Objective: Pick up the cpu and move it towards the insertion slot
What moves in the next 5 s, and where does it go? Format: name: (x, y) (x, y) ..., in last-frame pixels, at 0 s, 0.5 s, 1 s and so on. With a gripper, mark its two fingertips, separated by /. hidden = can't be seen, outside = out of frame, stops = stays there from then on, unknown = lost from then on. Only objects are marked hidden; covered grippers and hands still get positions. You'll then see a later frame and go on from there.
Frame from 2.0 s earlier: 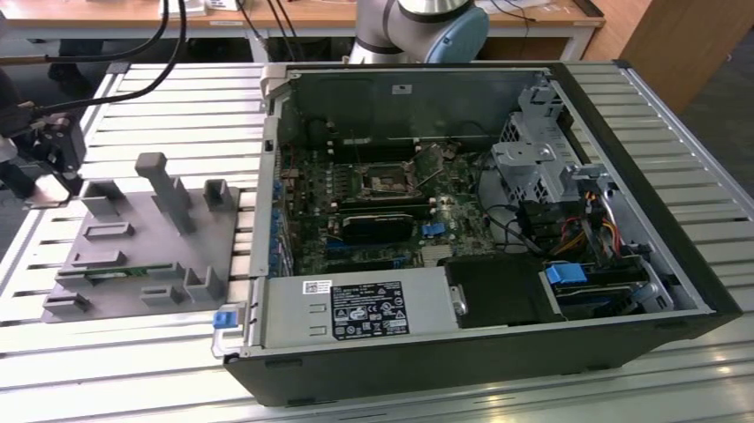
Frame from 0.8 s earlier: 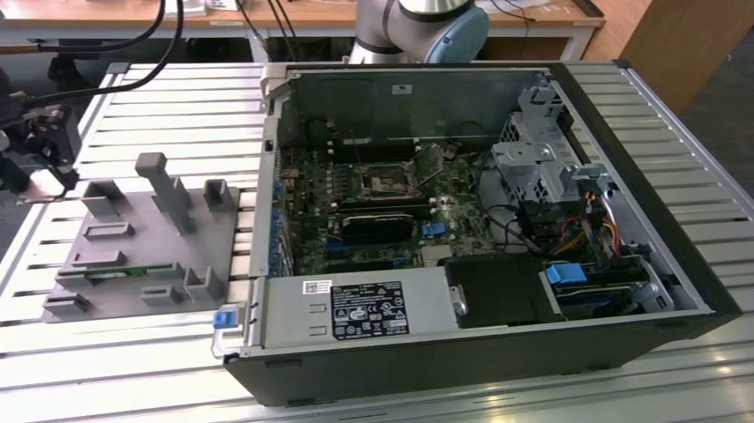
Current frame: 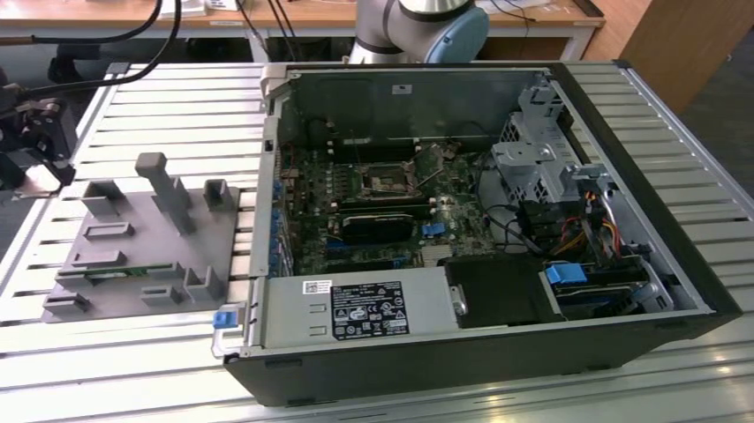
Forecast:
square silver CPU: (36, 181) (33, 178) (30, 174) (27, 171) (23, 167) (20, 163) (17, 159) (12, 153) (8, 148) (6, 144) (4, 140)
gripper: (64, 179)/(20, 181) (61, 175)/(17, 178) (58, 172)/(13, 174) (55, 168)/(10, 171) (52, 165)/(6, 167) (49, 161)/(2, 163) (45, 156)/outside (41, 151)/outside (36, 145)/outside (31, 139)/outside (25, 132)/outside

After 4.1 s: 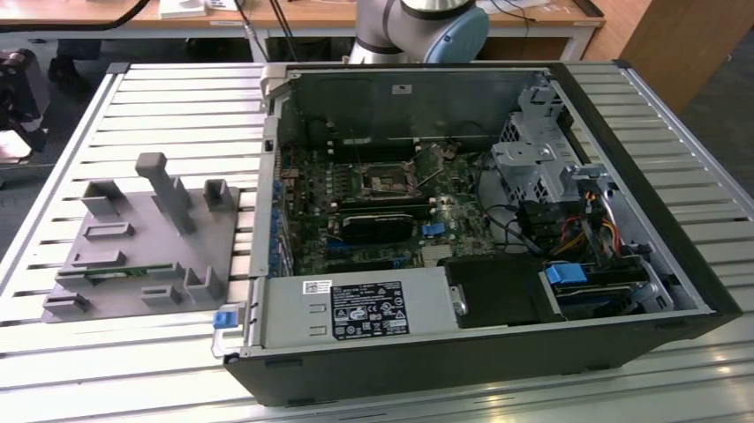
square silver CPU: (7, 147) (5, 143) (3, 139) (1, 136) (1, 133) (7, 132) (12, 132) (18, 132) (25, 132) (33, 131) (41, 131)
gripper: (35, 144)/outside (29, 137)/outside (25, 132)/outside (25, 130)/outside (28, 129)/outside (35, 129)/outside (40, 129)/outside (46, 128)/outside (54, 128)/(4, 130) (62, 128)/(12, 130) (70, 128)/(20, 130)

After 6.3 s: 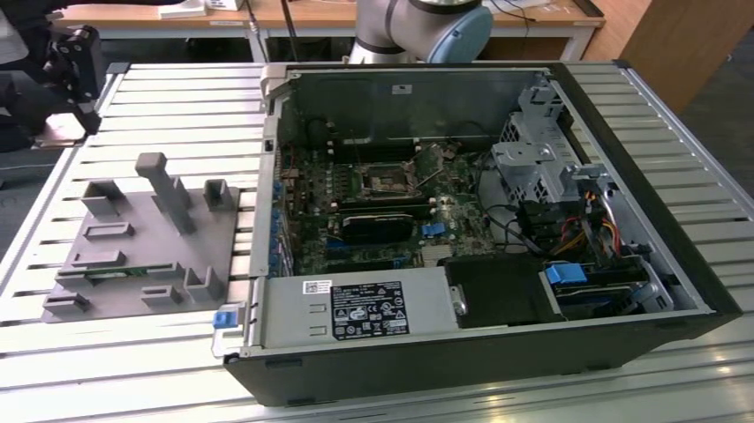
square silver CPU: (61, 129) (69, 129) (76, 128) (84, 127) (91, 127) (98, 126) (105, 126) (111, 126) (118, 125) (125, 125) (132, 125)
gripper: (89, 127)/(40, 128) (96, 126)/(48, 128) (104, 125)/(56, 127) (111, 124)/(63, 126) (119, 124)/(72, 125) (126, 123)/(79, 125) (133, 123)/(86, 125) (139, 123)/(92, 124) (145, 123)/(99, 124) (152, 122)/(105, 124) (159, 122)/(112, 124)

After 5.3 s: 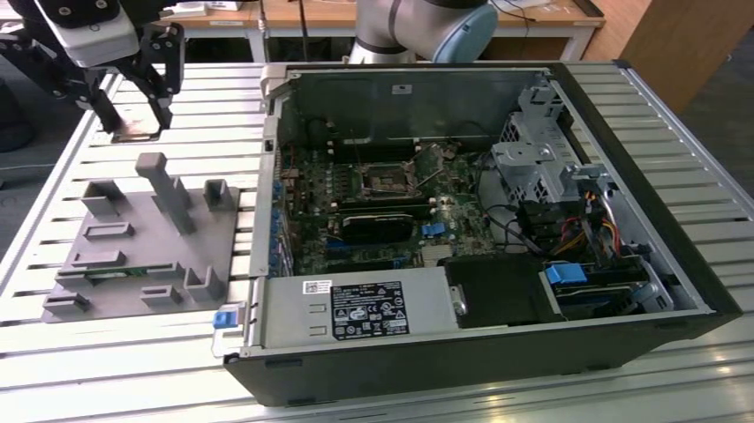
square silver CPU: (137, 125) (144, 124) (152, 123) (160, 122) (168, 121) (176, 120) (181, 118) (187, 116) (192, 115) (199, 114) (207, 114)
gripper: (163, 122)/(117, 123) (169, 121)/(123, 123) (178, 121)/(133, 122) (185, 119)/(140, 121) (194, 118)/(149, 119) (200, 117)/(156, 118) (206, 116)/(162, 116) (211, 114)/(168, 114) (217, 113)/(174, 113) (224, 113)/(181, 113) (231, 112)/(188, 112)

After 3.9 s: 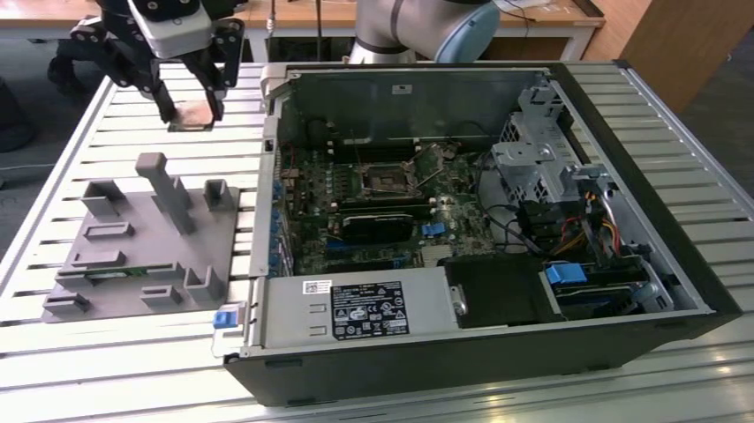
square silver CPU: (191, 115) (198, 114) (205, 114) (212, 113) (219, 113) (226, 112) (233, 112) (239, 110) (245, 109) (251, 107) (257, 105)
gripper: (216, 113)/(173, 114) (222, 113)/(179, 113) (230, 112)/(187, 112) (237, 111)/(194, 112) (243, 111)/(201, 111) (250, 110)/(208, 110) (256, 110)/(214, 110) (263, 109)/(221, 109) (269, 108)/(228, 108) (274, 106)/(233, 106) (280, 104)/(239, 104)

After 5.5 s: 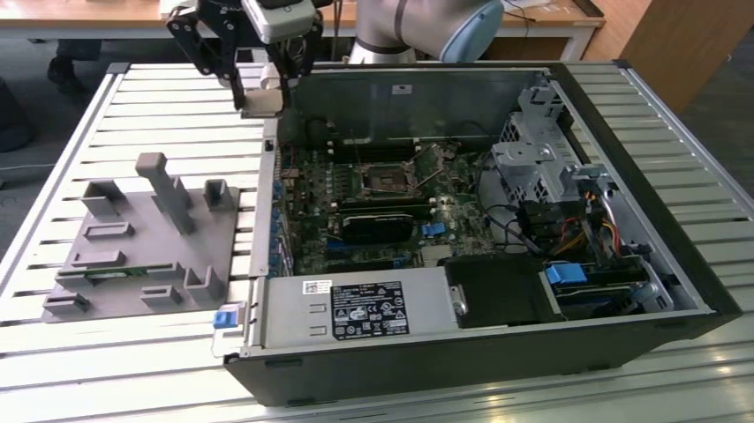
square silver CPU: (262, 103) (267, 102) (273, 99) (278, 96) (284, 94) (290, 91) (296, 88) (303, 85) (313, 84) (323, 83) (334, 82)
gripper: (285, 101)/(244, 101) (289, 99)/(250, 99) (295, 97)/(255, 97) (300, 95)/(260, 95) (305, 93)/(266, 93) (309, 90)/(271, 90) (315, 87)/(276, 87) (322, 85)/(284, 84) (331, 83)/(294, 83) (342, 82)/(305, 81) (353, 81)/(316, 81)

